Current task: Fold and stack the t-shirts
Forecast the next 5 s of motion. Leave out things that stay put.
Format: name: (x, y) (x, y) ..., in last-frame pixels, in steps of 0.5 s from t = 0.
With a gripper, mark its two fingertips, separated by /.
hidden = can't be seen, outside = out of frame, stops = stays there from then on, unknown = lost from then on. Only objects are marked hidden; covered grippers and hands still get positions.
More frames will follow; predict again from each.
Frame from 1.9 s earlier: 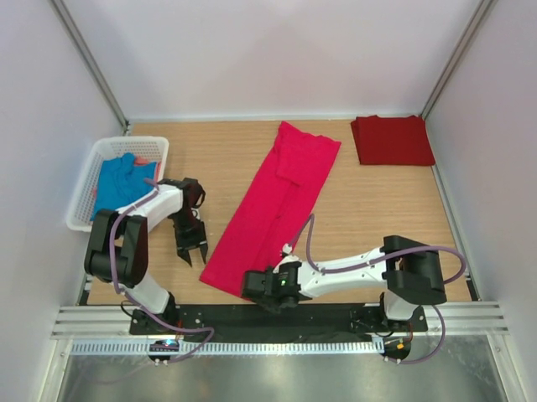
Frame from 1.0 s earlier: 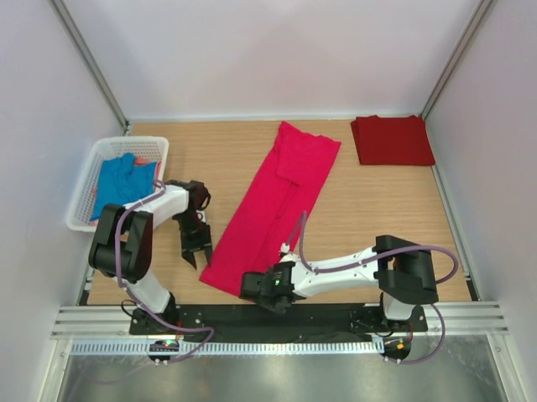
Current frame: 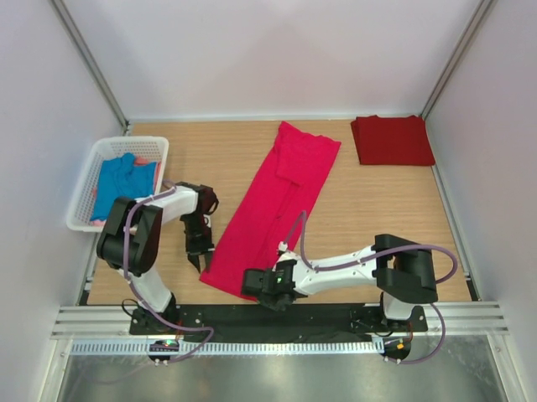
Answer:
bright pink t-shirt: (271, 212) (271, 212) (274, 207) (281, 193) (285, 185) (287, 181) stops
robot's left gripper: (201, 272)/(207, 271) (204, 272)/(204, 272) (214, 251)/(214, 251) (233, 214)/(233, 214) (257, 181)/(257, 181) (264, 168)/(264, 168) (262, 164)/(262, 164) (263, 158)/(266, 153) (235, 182)/(242, 177) (232, 209)/(239, 205) (234, 228)/(234, 228)
robot's right gripper: (265, 301)/(266, 302) (266, 299)/(266, 299) (264, 279)/(264, 279) (291, 241)/(292, 241) (305, 209)/(306, 210) (316, 199)/(316, 199) (316, 193)/(317, 193) (315, 183)/(322, 185) (304, 199)/(319, 205) (294, 224)/(307, 230) (302, 239)/(302, 239)

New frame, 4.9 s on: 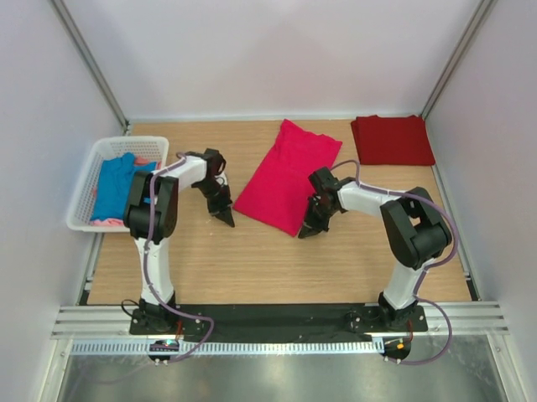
bright pink t-shirt: (287, 177) (287, 177) (286, 179) (282, 189) (281, 202) (284, 204) (284, 204) (284, 205) (281, 209) stops
robot's left gripper: (234, 225)/(234, 225) (232, 199)/(241, 196) (232, 206)/(240, 204) (237, 212)/(237, 212) (233, 248)/(239, 245) (242, 245)/(249, 242) (245, 246)/(250, 244) (248, 244)/(248, 244) (244, 251)/(244, 251) (235, 258)/(244, 255) (236, 268)/(244, 265)
robot's right gripper: (301, 236)/(301, 237) (300, 234)/(307, 237) (292, 232)/(301, 237) (296, 237)/(296, 237) (315, 256)/(317, 256) (314, 258)/(324, 261) (316, 258)/(323, 260) (318, 259)/(320, 259) (319, 259)/(319, 259) (313, 257)/(322, 260) (311, 261)/(321, 265)

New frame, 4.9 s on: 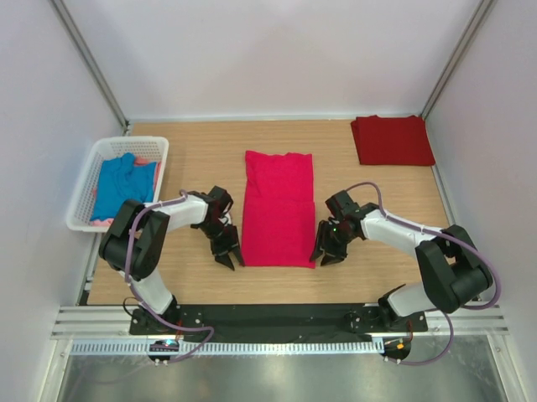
bright pink t-shirt: (279, 211) (279, 211) (279, 209) (279, 199) (279, 190) (275, 181) (279, 173) (276, 170) stops
robot's left gripper: (236, 268)/(244, 265) (243, 267)/(243, 267) (246, 252)/(246, 252) (241, 233)/(241, 233) (246, 199)/(246, 199) (244, 158)/(244, 158) (254, 141)/(254, 141) (251, 136)/(252, 136) (239, 148)/(244, 144) (241, 188)/(243, 187) (238, 193)/(240, 193)
robot's right gripper: (311, 260)/(321, 264) (312, 267)/(315, 268) (316, 261)/(316, 261) (320, 242)/(320, 242) (320, 209)/(320, 209) (312, 167)/(312, 167) (318, 151)/(318, 151) (310, 149)/(312, 151) (304, 153)/(315, 160) (298, 192)/(309, 198) (299, 198)/(300, 199)

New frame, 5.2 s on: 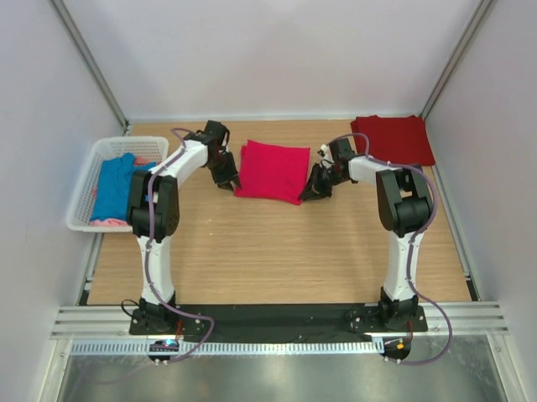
bright pink t-shirt: (273, 172) (284, 187) (286, 198) stops
robot's left gripper: (235, 190)/(241, 187) (238, 209)/(246, 206) (239, 208)/(246, 205) (249, 182)/(257, 179) (259, 172)/(260, 172) (258, 170)/(258, 170) (251, 171)/(253, 170) (277, 169)/(279, 168) (273, 172)/(275, 170) (255, 173)/(263, 170) (241, 218)/(254, 215)
robot's right gripper: (300, 199)/(301, 200) (307, 218)/(308, 218) (309, 221)/(321, 227) (318, 185)/(329, 190) (316, 182)/(322, 185) (314, 177)/(323, 182) (319, 184)/(332, 190) (284, 215)/(284, 215) (291, 217)/(292, 218) (305, 166)/(317, 175) (309, 163)/(327, 174)

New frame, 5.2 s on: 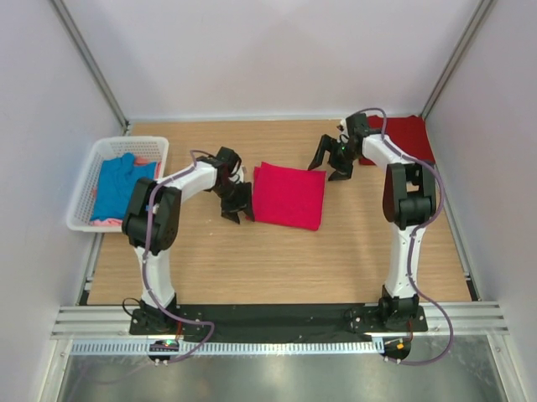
bright pink t-shirt: (287, 196) (287, 196) (286, 196) (286, 197) (286, 198) (318, 180) (357, 159) (376, 148) (385, 140) (386, 131) (390, 128)
robot's left gripper: (241, 222)/(254, 219) (246, 222)/(246, 222) (245, 222)/(245, 222) (233, 212)/(236, 211) (233, 210)/(236, 209) (238, 212)/(241, 211) (241, 213)/(244, 212) (250, 208)/(253, 206) (259, 198)/(263, 196) (262, 202)/(266, 200) (260, 207)/(265, 205)
robot's right gripper: (310, 169)/(329, 179) (313, 172)/(326, 180) (313, 176)/(326, 184) (306, 177)/(318, 183) (313, 185)/(314, 186) (337, 151)/(338, 151) (373, 137)/(374, 137) (396, 118)/(397, 117) (402, 114)/(403, 114) (398, 103)/(399, 103) (410, 91)/(411, 90)

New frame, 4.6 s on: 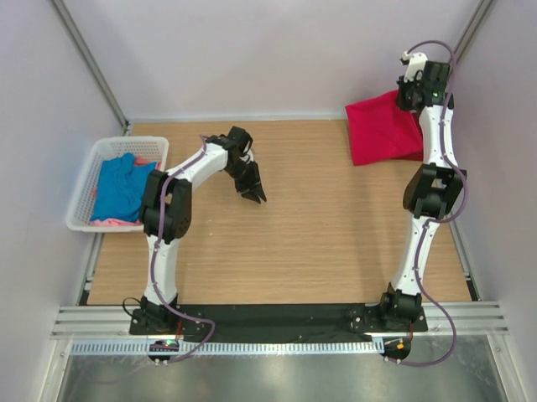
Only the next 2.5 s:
robot's left gripper: (262, 202)/(266, 200) (260, 207)/(265, 205) (260, 203)/(266, 201) (254, 177)/(263, 173) (243, 179)/(266, 167) (237, 183)/(259, 172)
robot's right gripper: (398, 101)/(399, 101) (412, 93)/(414, 93) (407, 115)/(431, 116) (400, 89)/(426, 100) (329, 148)/(355, 161) (340, 168)/(365, 183)

